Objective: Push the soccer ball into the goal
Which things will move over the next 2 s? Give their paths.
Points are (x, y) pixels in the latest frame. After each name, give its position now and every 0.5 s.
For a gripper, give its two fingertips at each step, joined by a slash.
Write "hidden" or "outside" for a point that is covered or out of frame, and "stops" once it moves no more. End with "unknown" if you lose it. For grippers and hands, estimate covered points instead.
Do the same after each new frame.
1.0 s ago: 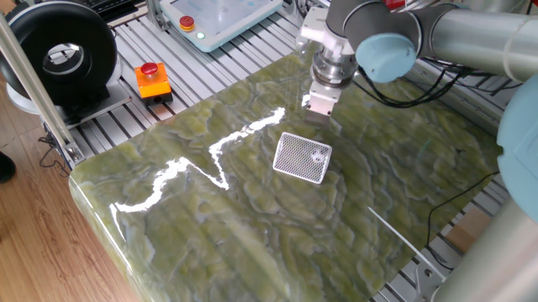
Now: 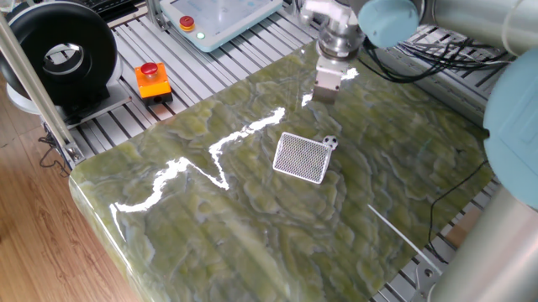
gripper: (324, 96)/(324, 93) (309, 89)/(310, 87) (299, 90)/(300, 88) stops

